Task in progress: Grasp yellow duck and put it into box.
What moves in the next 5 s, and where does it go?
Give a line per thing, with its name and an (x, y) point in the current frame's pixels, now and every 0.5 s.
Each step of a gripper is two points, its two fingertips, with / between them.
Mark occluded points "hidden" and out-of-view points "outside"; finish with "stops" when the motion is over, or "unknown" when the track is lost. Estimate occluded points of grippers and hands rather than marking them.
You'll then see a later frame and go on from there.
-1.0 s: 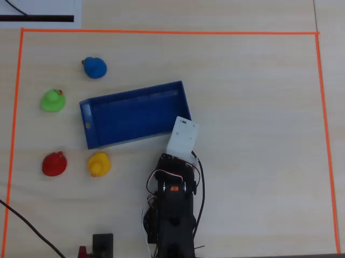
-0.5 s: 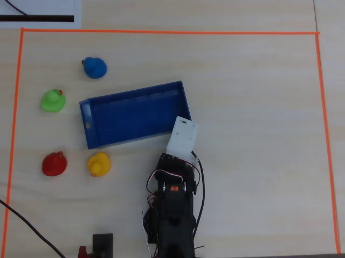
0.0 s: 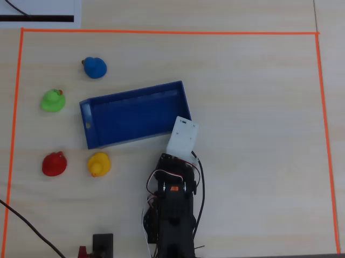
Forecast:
gripper: (173, 159)/(173, 159) (173, 159)/(173, 159) (173, 160)/(173, 160) (177, 156)/(160, 149) (164, 157)/(133, 148) (137, 167)/(104, 162) (118, 170)/(85, 165) (113, 171)/(81, 172) (106, 166)/(73, 166) (113, 166)/(82, 165) (112, 169)/(83, 168)

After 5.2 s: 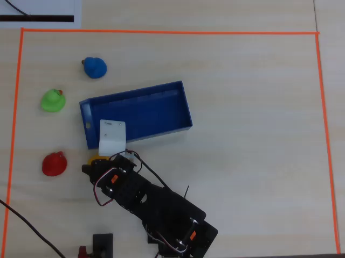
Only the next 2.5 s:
yellow rubber duck: (99, 165) (108, 160) (115, 136) (128, 117) (147, 107) (156, 102)
gripper: (110, 167)/(87, 166) (110, 163)/(107, 163) (111, 145)/(108, 145) (130, 115)/(128, 115) (136, 116)/(118, 110) (164, 149)/(164, 149)

